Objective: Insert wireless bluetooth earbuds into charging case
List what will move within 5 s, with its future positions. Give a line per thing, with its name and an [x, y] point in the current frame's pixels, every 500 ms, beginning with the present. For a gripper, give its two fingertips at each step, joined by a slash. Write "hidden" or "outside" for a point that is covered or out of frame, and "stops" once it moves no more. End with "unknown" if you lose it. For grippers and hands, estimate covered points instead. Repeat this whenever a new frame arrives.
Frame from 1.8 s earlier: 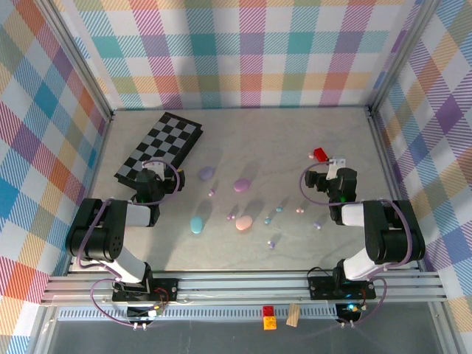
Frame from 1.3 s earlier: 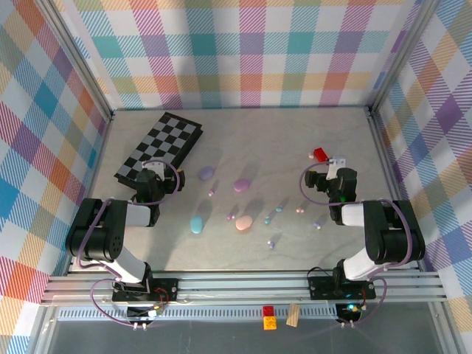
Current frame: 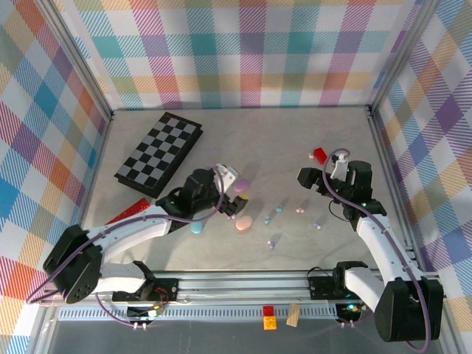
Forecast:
peach earbud charging case: [244, 223] [244, 223] hidden hidden hidden hidden hidden [262, 202] [261, 200] [265, 191] [268, 186]
robot's left gripper: [228, 176]/[246, 196] [243, 198]/[256, 217] [248, 212]/[257, 226] [244, 214]/[252, 228] [243, 218]/[248, 226] [250, 211]/[255, 219] [263, 202]/[268, 212] [265, 199]/[269, 209] [264, 197]/[270, 210] [253, 182]/[267, 205] [262, 176]/[270, 196]
robot's right gripper: [303, 171]/[323, 177] [293, 186]/[311, 194] [293, 188]/[310, 196] [291, 189]/[308, 198] [288, 189]/[306, 197] [285, 183]/[300, 192] [270, 193]/[281, 201] [266, 201]/[270, 204] [267, 200]/[269, 202] [275, 185]/[276, 187] [276, 182]/[277, 184]

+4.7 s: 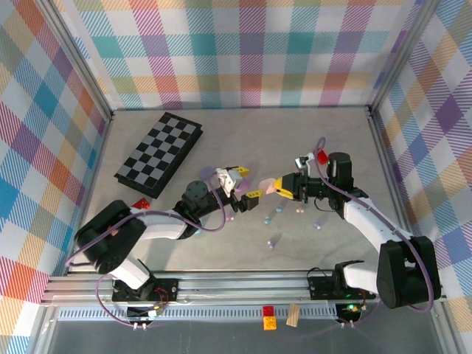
peach earbud charging case: [268, 186] [269, 186] [269, 187] [270, 185] [269, 181] [268, 172] [264, 166] stops
robot's left gripper: [251, 172]/[263, 191] [266, 178]/[272, 195] [270, 185]/[272, 195] [271, 186]/[273, 196] [269, 182]/[273, 198] [261, 168]/[266, 186] [263, 161]/[268, 180] [268, 161]/[271, 176] stops
robot's right gripper: [275, 182]/[276, 185] [276, 182]/[277, 184] [275, 182]/[277, 187] [274, 185]/[275, 189] [274, 185]/[275, 187] [274, 167]/[274, 169] [270, 161]/[269, 163] stops

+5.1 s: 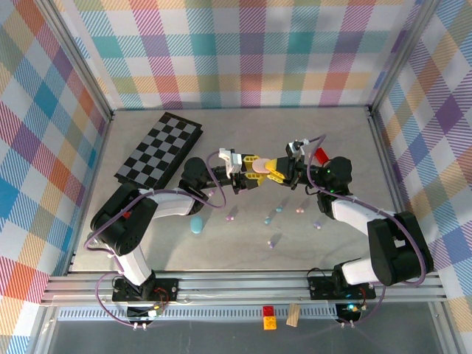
peach earbud charging case: [261, 166] [262, 168] [259, 172] [256, 176] [255, 175] [253, 174] stops
robot's left gripper: [266, 164]/[268, 175] [266, 165]/[267, 175] [261, 173]/[262, 183] [259, 174]/[260, 184] [257, 173]/[259, 183] [257, 175]/[258, 185] [256, 174]/[258, 183] [254, 175]/[255, 185] stops
robot's right gripper: [268, 161]/[268, 163] [269, 157]/[269, 166] [274, 163]/[289, 155] [256, 180]/[271, 160] [256, 173]/[272, 154] [257, 159]/[275, 142] [277, 157]/[297, 147] [294, 180]/[312, 187] [290, 196]/[307, 204] [291, 199]/[308, 207] [290, 204]/[306, 213]

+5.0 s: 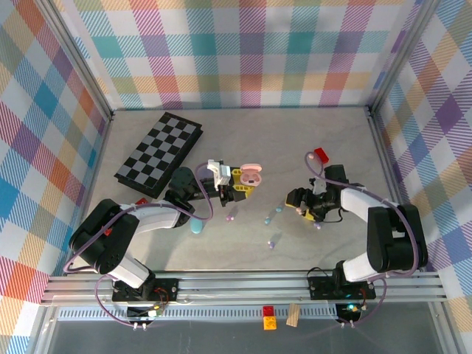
peach earbud: [299, 211] [299, 211] [299, 211] [298, 212] [297, 213] [295, 213] [296, 210] [297, 202] [284, 191] [265, 181] hidden
robot's left gripper: [253, 176]/[254, 186] [253, 176]/[254, 186] [253, 176]/[254, 185] [251, 175]/[253, 185] [251, 175]/[253, 184] [251, 175]/[253, 184] [251, 174]/[253, 184] [251, 173]/[253, 182] [254, 170]/[257, 178] [254, 168]/[257, 176] [257, 171]/[260, 179]
robot's right gripper: [290, 204]/[306, 213] [289, 201]/[305, 209] [290, 197]/[306, 204] [292, 202]/[304, 208] [294, 205]/[303, 210] [295, 208]/[301, 211] [297, 209]/[299, 211] [301, 202]/[303, 203] [292, 184]/[295, 185] [266, 169]/[269, 169] [258, 163]/[261, 163]

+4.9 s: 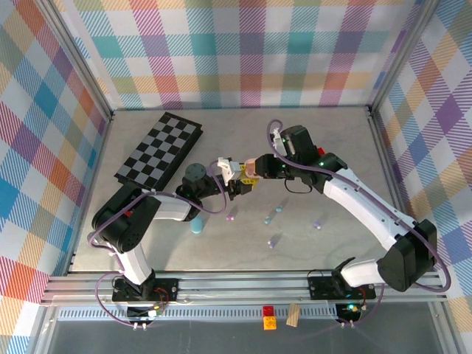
peach earbud: hidden hidden hidden hidden hidden hidden hidden [309, 155] [307, 155] [304, 159] [299, 171]
robot's left gripper: [257, 171]/[259, 179] [257, 170]/[260, 179] [256, 170]/[259, 179] [255, 165]/[258, 174] [253, 164]/[256, 172] [251, 167]/[255, 175] stops
robot's right gripper: [260, 163]/[263, 163] [254, 165]/[257, 165] [250, 165]/[259, 165] [284, 165]/[295, 165] [310, 165]/[321, 170] [307, 153]/[316, 158] [315, 148]/[322, 154] [312, 148]/[318, 153] [311, 150]/[315, 154] [309, 152]/[311, 154] [302, 167]/[304, 169]

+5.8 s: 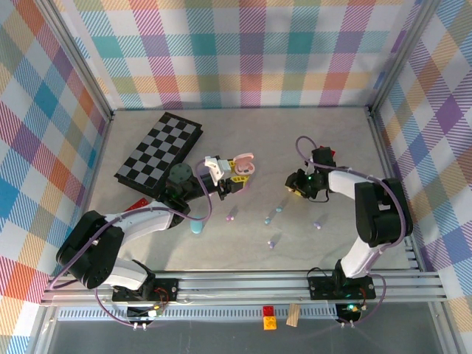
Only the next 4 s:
robot's right gripper: [291, 185]/[297, 189] [291, 174]/[300, 178] [291, 179]/[300, 183] [289, 192]/[298, 196] [290, 180]/[299, 184] [289, 188]/[297, 192] [291, 185]/[300, 189] [288, 178]/[295, 181] [289, 189]/[295, 192]

